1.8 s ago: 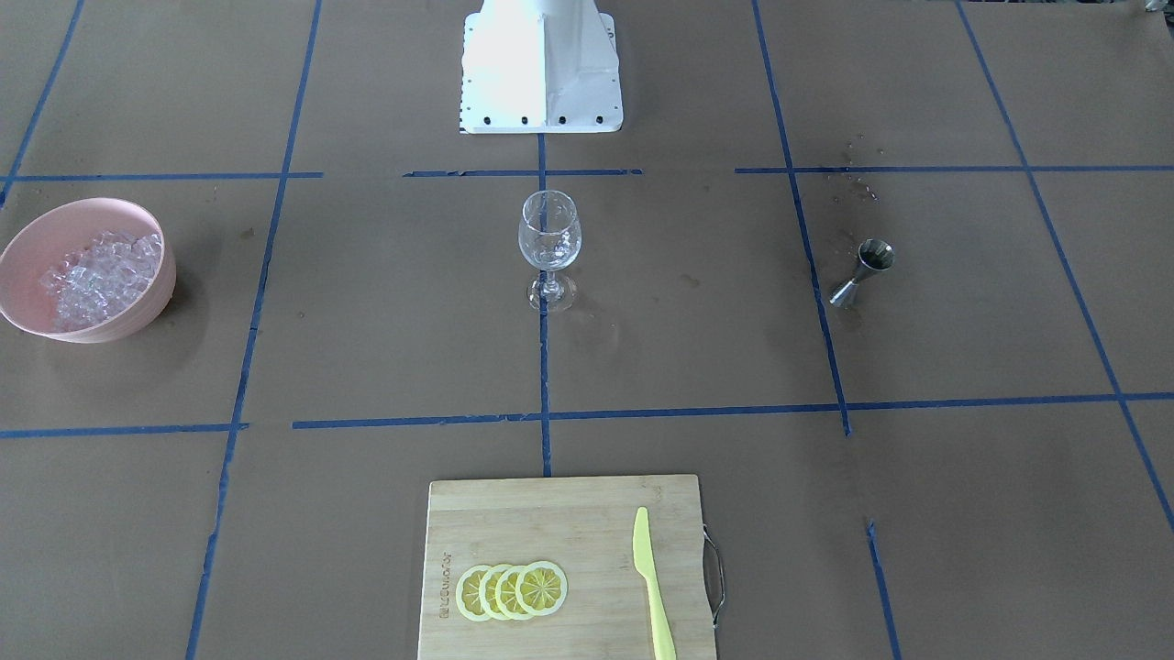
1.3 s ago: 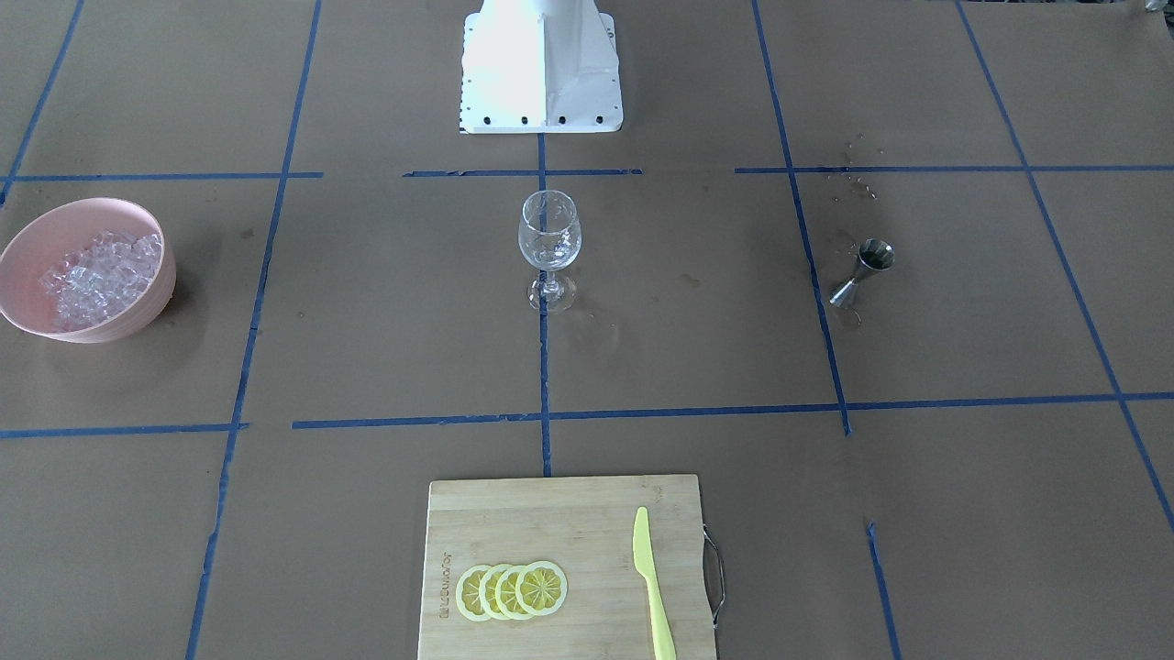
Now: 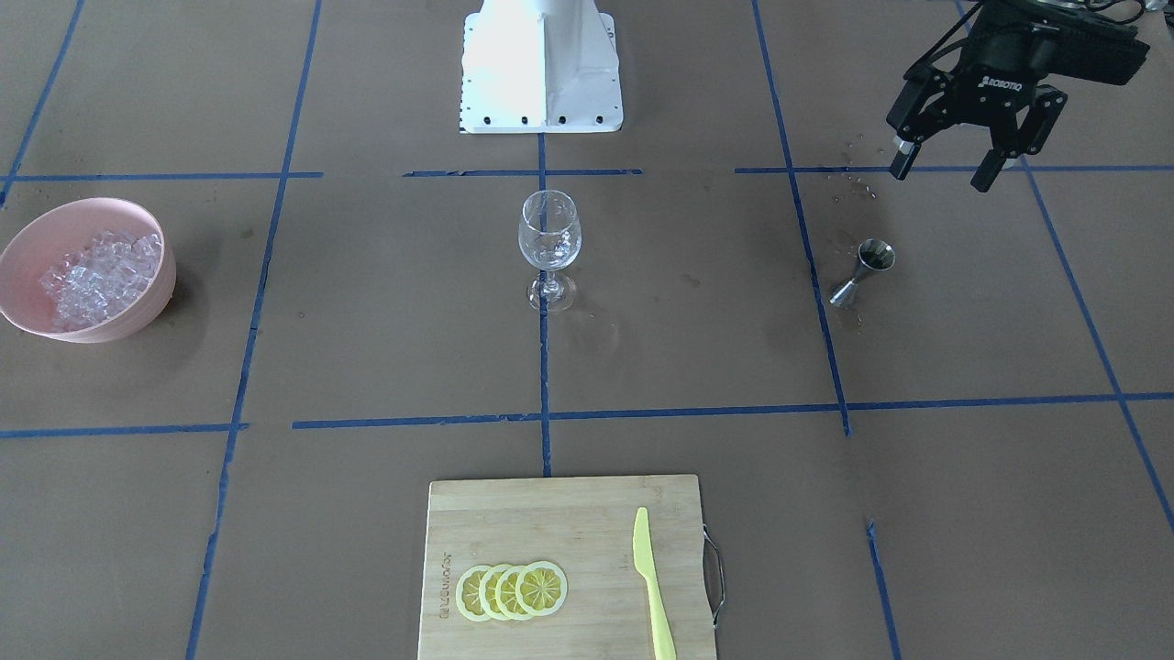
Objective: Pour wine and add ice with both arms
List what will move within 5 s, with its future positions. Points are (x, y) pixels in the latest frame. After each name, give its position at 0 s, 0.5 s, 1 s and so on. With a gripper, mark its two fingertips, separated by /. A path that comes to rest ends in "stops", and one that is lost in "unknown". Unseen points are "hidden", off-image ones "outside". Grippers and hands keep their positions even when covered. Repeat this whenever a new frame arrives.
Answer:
robot's left gripper: (977, 189)/(900, 178) (917, 169)/(846, 169) (887, 171)/(823, 177) (889, 190)/(830, 202) (896, 212)/(838, 224) (874, 240)/(817, 251) (873, 252)/(816, 265) (881, 260)/(826, 274) (884, 272)/(833, 286) (880, 283)/(843, 294) (873, 290)/(854, 295)

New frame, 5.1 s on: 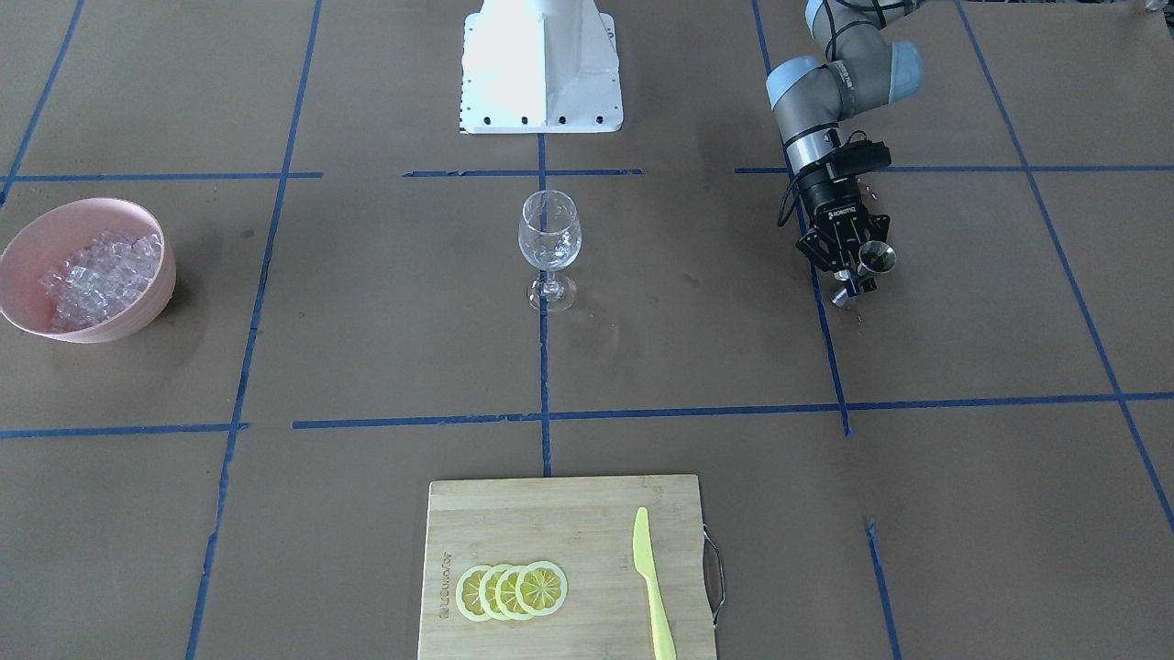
steel jigger: (864, 271) (862, 253) (832, 236) (797, 218) (758, 204) (710, 196) (690, 191) (679, 189) (666, 190) (649, 191) (629, 193)
robot's left gripper: (871, 291)/(858, 295) (870, 278)/(856, 281) (830, 251)/(814, 250) (800, 238)/(783, 236) (742, 236)/(724, 234) (711, 227)/(692, 226) (697, 224)/(678, 222) (681, 217)/(662, 214) (674, 220)/(656, 218) (659, 222)/(643, 221) (643, 223)/(629, 224)
robot's right gripper: outside outside outside outside outside outside (25, 253)/outside (62, 253)/outside (69, 251)/outside stops

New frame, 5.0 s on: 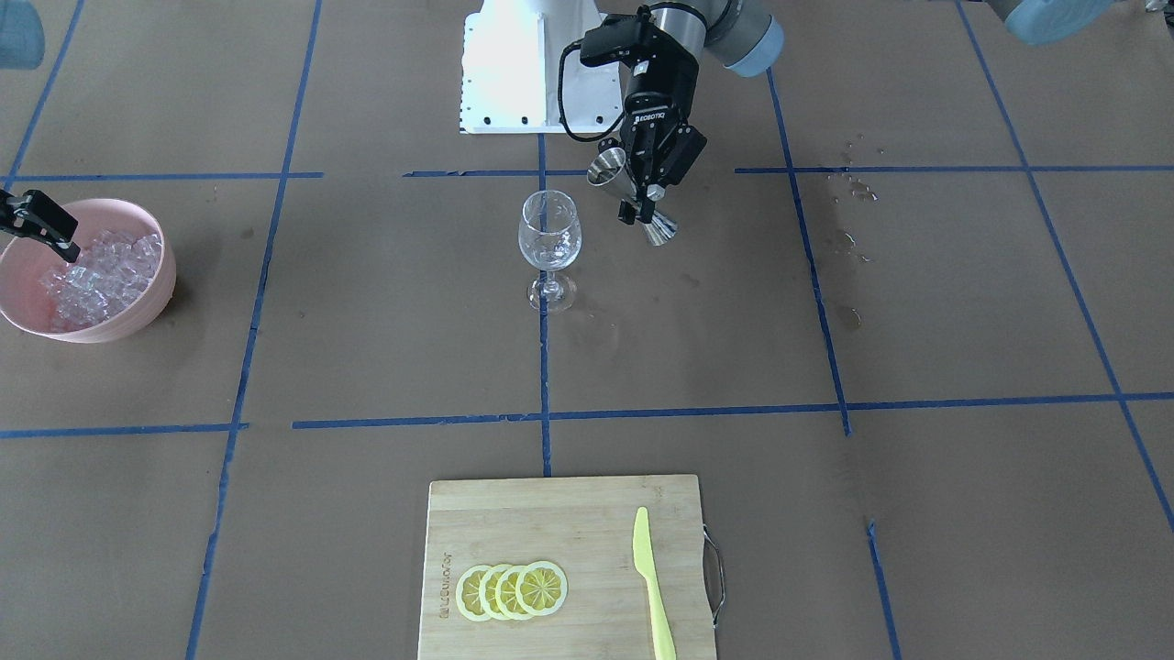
steel jigger: (629, 193) (614, 193) (607, 190) (602, 187) (600, 185) (604, 183) (609, 182) (631, 184) (655, 188) (680, 191) (706, 194)
robot's left gripper: (643, 223)/(629, 224) (626, 220)/(615, 222) (613, 217)/(604, 220) (608, 211)/(603, 216) (609, 207)/(606, 213) (616, 204)/(615, 211) (617, 203)/(617, 210) (627, 199)/(625, 207) (650, 200)/(644, 208) (691, 211)/(683, 219) (736, 216)/(727, 223)
robot's right gripper: (76, 257)/(2, 255) (78, 259)/(4, 257) (83, 262)/(10, 262) (91, 262)/(19, 263) (93, 262)/(22, 264) (95, 262)/(23, 264) (95, 262)/(23, 264) (95, 263)/(24, 265) (97, 265)/(26, 268) (95, 271)/(23, 272) (112, 284)/(44, 285)

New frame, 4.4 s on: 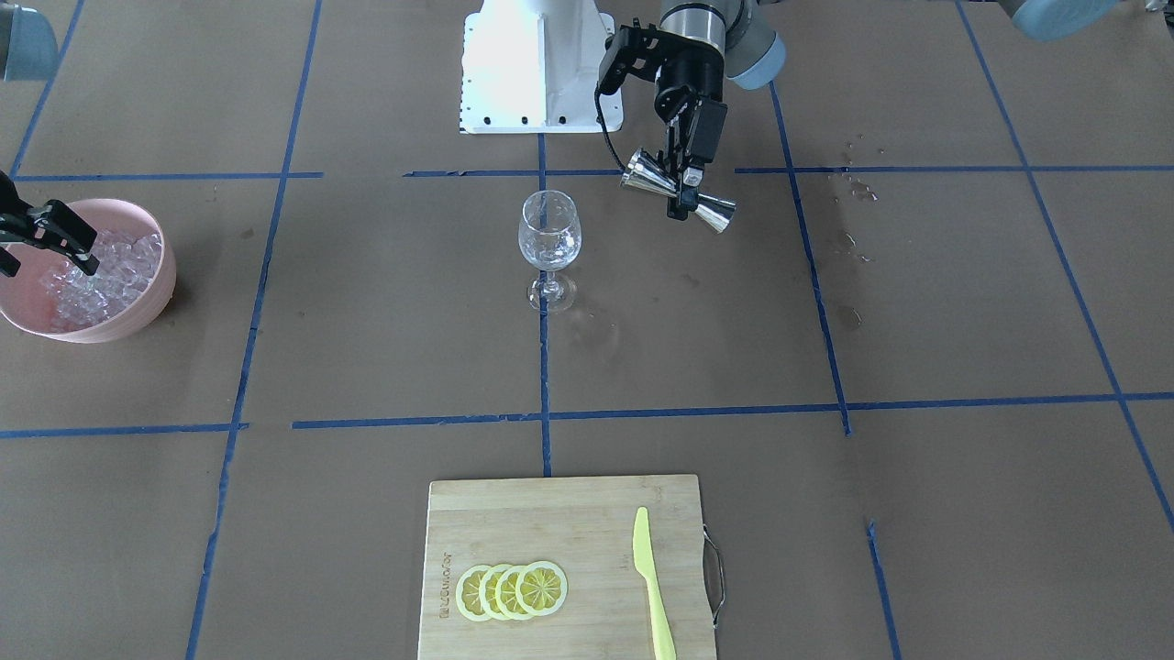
steel jigger: (677, 191) (703, 194) (730, 197) (754, 198) (778, 199) (798, 199) (812, 197) (826, 195) (842, 207) (859, 223) (872, 236)
robot's left gripper: (687, 210)/(679, 218) (732, 216)/(723, 223) (750, 217)/(741, 225) (762, 218)/(752, 225) (788, 218)/(778, 225) (815, 218)/(805, 224) (843, 214)/(829, 221) (841, 219)/(824, 221) (847, 240)/(831, 239) (865, 253)/(849, 252) (877, 261)/(862, 260)
robot's right gripper: (95, 269)/(23, 271) (109, 283)/(41, 285) (117, 278)/(52, 278) (113, 273)/(55, 273) (97, 277)/(82, 277) (97, 265)/(82, 265) stops

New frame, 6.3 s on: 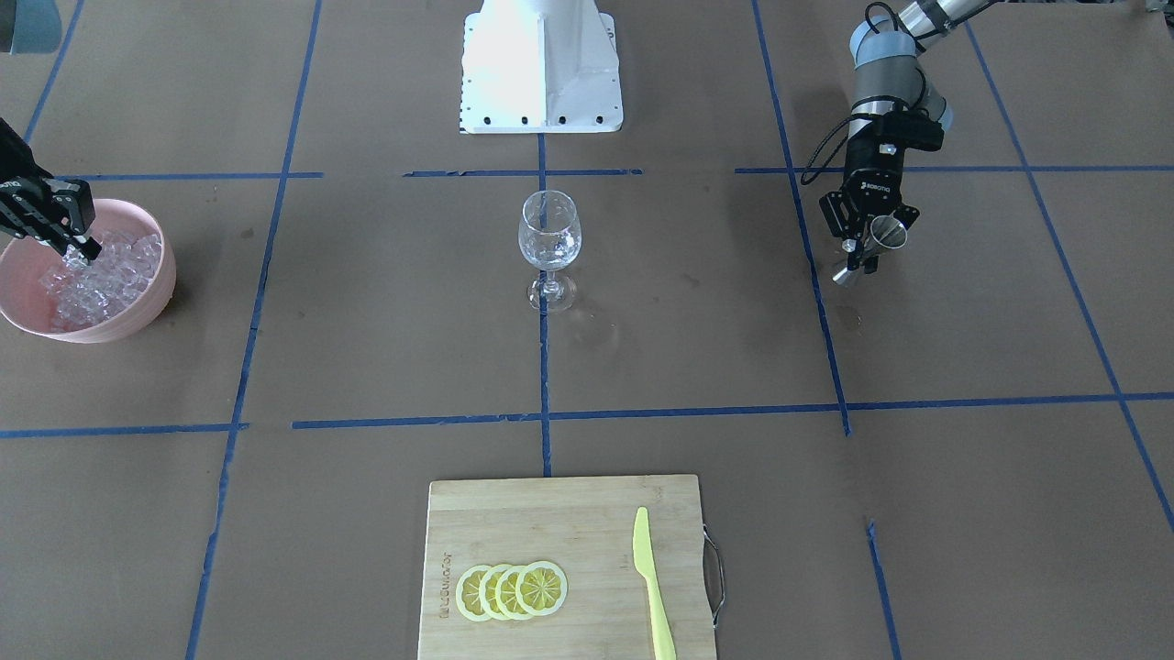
clear ice cube: (77, 257) (77, 257) (71, 252) (65, 247) (86, 242) (152, 237) (218, 232) (285, 227) (355, 220) (436, 215) (518, 209)
robot's left gripper: (869, 272)/(855, 269) (868, 273)/(855, 271) (866, 276)/(852, 274) (863, 277)/(849, 275) (868, 277)/(839, 272) (879, 274)/(825, 264) (881, 264)/(821, 251) (886, 247)/(827, 231) (879, 220)/(823, 202) (853, 181)/(796, 168) (869, 171)/(808, 164)
robot's right gripper: (97, 256)/(81, 257) (97, 256)/(81, 257) (102, 255)/(86, 257) (82, 249)/(66, 252) (89, 242)/(73, 247) (136, 244)/(119, 251) (241, 234)/(224, 242) (307, 218)/(290, 226) (374, 214)/(356, 223) (459, 219)/(441, 227) (545, 201)/(528, 209)

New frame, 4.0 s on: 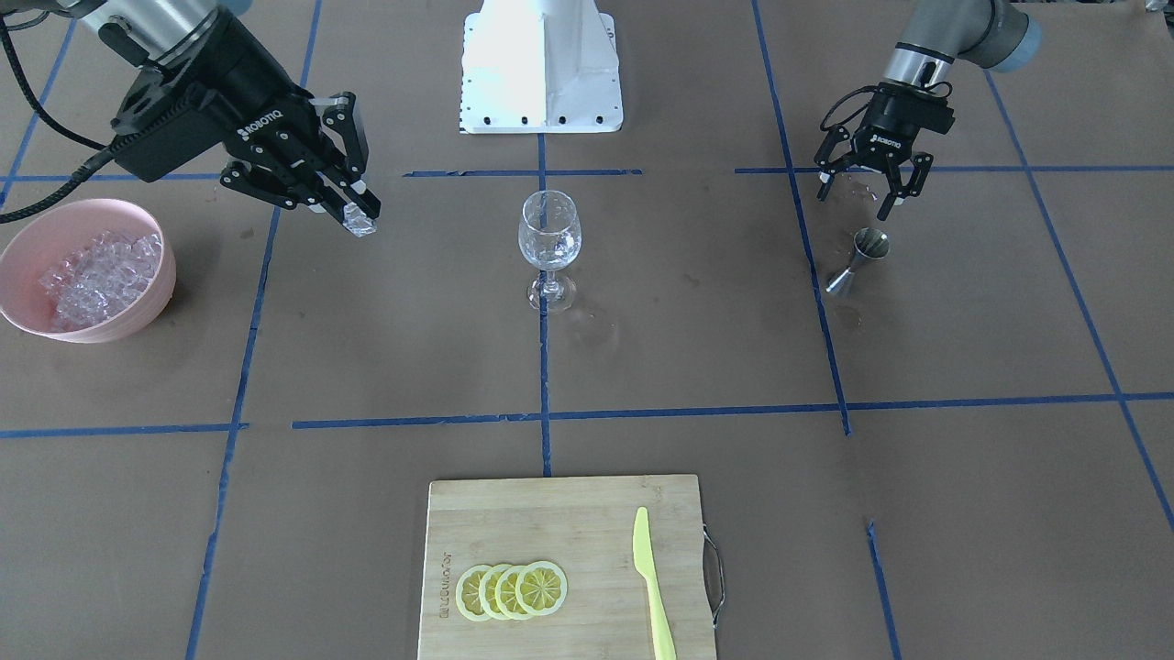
clear ice cube: (360, 220) (441, 214) (523, 208) (544, 205) (548, 202) (548, 214) (548, 229) (548, 244) stops
robot's left gripper: (877, 218)/(821, 200) (853, 179)/(796, 166) (869, 171)/(809, 164) (916, 180)/(848, 172) (953, 192)/(877, 185) (1026, 201)/(940, 196) (1164, 247)/(1060, 236) outside/(1144, 263) outside outside outside
robot's right gripper: (378, 215)/(360, 224) (466, 218)/(448, 227) (548, 201)/(531, 209) (572, 200)/(555, 207) (562, 198)/(546, 204) (573, 193)/(532, 208) (549, 201)/(474, 223) (403, 254)/(319, 270) (198, 292)/(101, 313) (10, 303)/outside outside

